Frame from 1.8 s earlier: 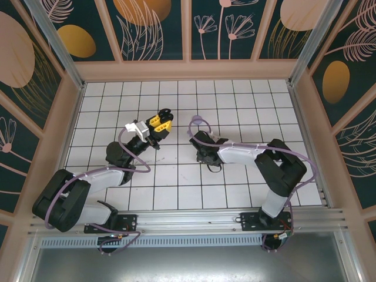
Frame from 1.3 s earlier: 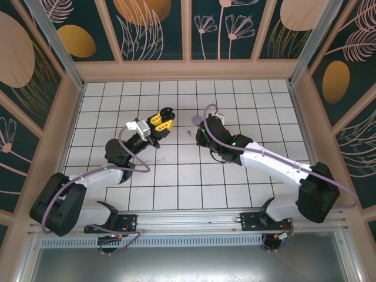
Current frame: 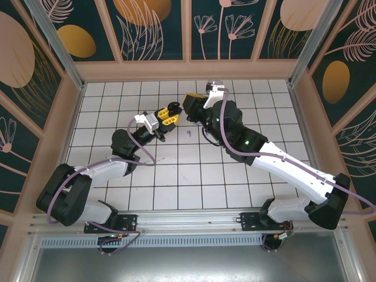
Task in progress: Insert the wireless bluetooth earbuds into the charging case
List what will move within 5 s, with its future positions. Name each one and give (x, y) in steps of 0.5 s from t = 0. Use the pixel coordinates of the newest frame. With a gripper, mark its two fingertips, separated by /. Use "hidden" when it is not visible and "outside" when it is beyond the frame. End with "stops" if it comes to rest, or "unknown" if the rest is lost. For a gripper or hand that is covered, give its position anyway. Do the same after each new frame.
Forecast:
robot's right gripper: (187, 95)/(190, 95) (181, 99)/(185, 100) (179, 100)/(182, 100) (176, 100)/(179, 101) (176, 101)/(179, 101) (176, 101)/(183, 102) (171, 95)/(184, 97) (187, 82)/(200, 85) (196, 96)/(196, 96) (191, 100)/(191, 100) (188, 103)/(189, 103)

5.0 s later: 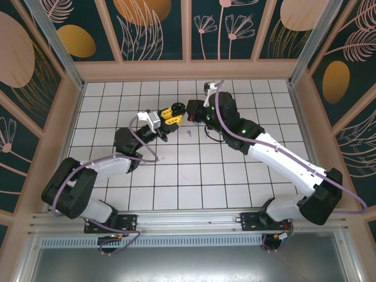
black charging case: (178, 109) (178, 109) (182, 111) (182, 111) (182, 111) (182, 111) (183, 112) (184, 113) (184, 114) (179, 126) (167, 145)
robot's left gripper: (179, 111)/(182, 115) (179, 111)/(182, 115) (183, 114)/(184, 118) (183, 114)/(185, 118) (183, 114)/(185, 118) (183, 113)/(185, 118) (184, 114)/(186, 118) (185, 115)/(187, 119) (185, 115)/(187, 118) (179, 127)/(182, 129) (164, 150)/(167, 149)
robot's right gripper: (188, 103)/(189, 103) (190, 103)/(190, 103) (195, 101)/(195, 101) (191, 104)/(192, 104) (191, 104)/(191, 104) (192, 106)/(192, 106) (195, 95)/(195, 95) (182, 95)/(182, 95) (201, 108)/(202, 108) (213, 120)/(218, 121) (209, 121)/(219, 124)

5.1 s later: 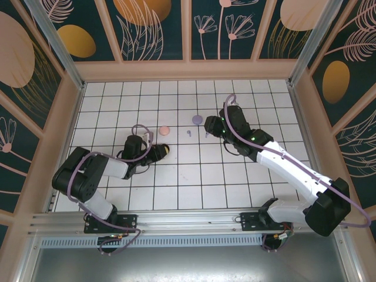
robot's left gripper: (165, 151)/(167, 150) (156, 149)/(164, 146) (131, 122)/(146, 118) (125, 113)/(144, 108) (122, 110)/(141, 103) (126, 111)/(144, 105) (129, 112)/(146, 106) (146, 114)/(159, 111) (172, 125)/(179, 123) (186, 125)/(190, 124) (191, 123)/(194, 122)
robot's right gripper: (209, 121)/(219, 124) (205, 118)/(219, 121) (198, 109)/(212, 112) (196, 108)/(210, 110) (194, 114)/(208, 115) (193, 118)/(204, 118) (193, 118)/(201, 118) (193, 110)/(201, 112) (197, 116)/(204, 121) (195, 114)/(201, 119) (194, 113)/(201, 118)

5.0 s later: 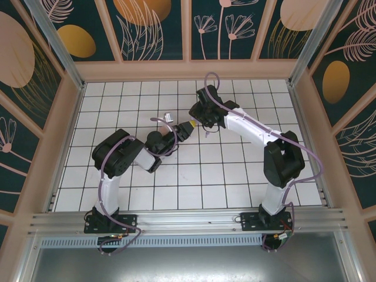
purple charging case: (196, 119) (195, 119) (194, 120) (194, 120) (194, 128) (193, 129) (193, 126) (193, 122) (192, 119) stops
robot's left gripper: (191, 123)/(194, 122) (193, 119)/(196, 119) (194, 119)/(195, 119) (193, 121)/(194, 121) (193, 128)/(193, 129) (193, 130)/(193, 131) (192, 125)/(192, 126) (191, 124)/(191, 126) (191, 120)/(190, 122) stops
robot's right gripper: (194, 113)/(201, 118) (193, 113)/(200, 118) (191, 111)/(202, 119) (214, 108)/(226, 115) (203, 125)/(213, 123) (197, 127)/(206, 126) (203, 129)/(212, 128) (207, 125)/(213, 125) (202, 121)/(206, 121) (198, 117)/(201, 117) (197, 119)/(199, 119)

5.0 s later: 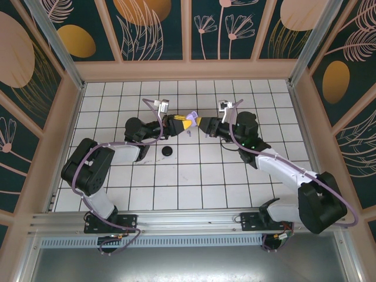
purple charging case: (192, 119) (192, 118) (197, 109) (201, 108) (201, 119) (196, 121) (192, 122) (191, 122) (189, 119) (178, 111) (173, 108)
robot's left gripper: (191, 120)/(191, 122) (190, 119)/(190, 120) (186, 114)/(189, 118) (187, 99)/(192, 109) (189, 113)/(192, 121) (191, 120)/(192, 127) (191, 120)/(192, 125) (190, 122)/(190, 125) (190, 127)/(190, 127) (177, 108)/(177, 110) (160, 105)/(161, 106)
robot's right gripper: (197, 119)/(199, 119) (197, 118)/(197, 118) (200, 109)/(200, 109) (207, 109)/(207, 109) (207, 118)/(207, 118) (201, 119)/(202, 119) (196, 120)/(196, 120) (196, 120)/(196, 120) (199, 113)/(208, 110) (203, 116)/(213, 115) (196, 122)/(205, 122)

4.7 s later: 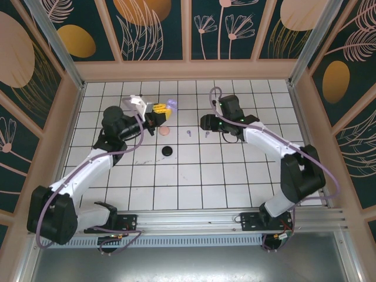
purple charging case: (172, 107) (174, 109) (177, 111) (182, 111) (190, 113) (196, 122) (197, 129) (197, 129) (197, 128) (199, 124) (198, 123)
robot's left gripper: (168, 108)/(169, 109) (161, 105)/(162, 106) (172, 113)/(172, 114) (179, 113)/(179, 114) (185, 110)/(185, 111) (193, 123)/(193, 124) (193, 128)/(193, 129) (194, 128)/(193, 128) (194, 128)/(193, 129) (195, 122)/(195, 127) (196, 121)/(195, 126)
robot's right gripper: (203, 122)/(212, 123) (195, 121)/(204, 121) (209, 109)/(217, 109) (205, 114)/(211, 113) (203, 111)/(208, 108) (208, 120)/(213, 118) (205, 126)/(209, 124) (202, 128)/(206, 126) (202, 128)/(202, 128) (203, 125)/(204, 125) (204, 123)/(204, 123)

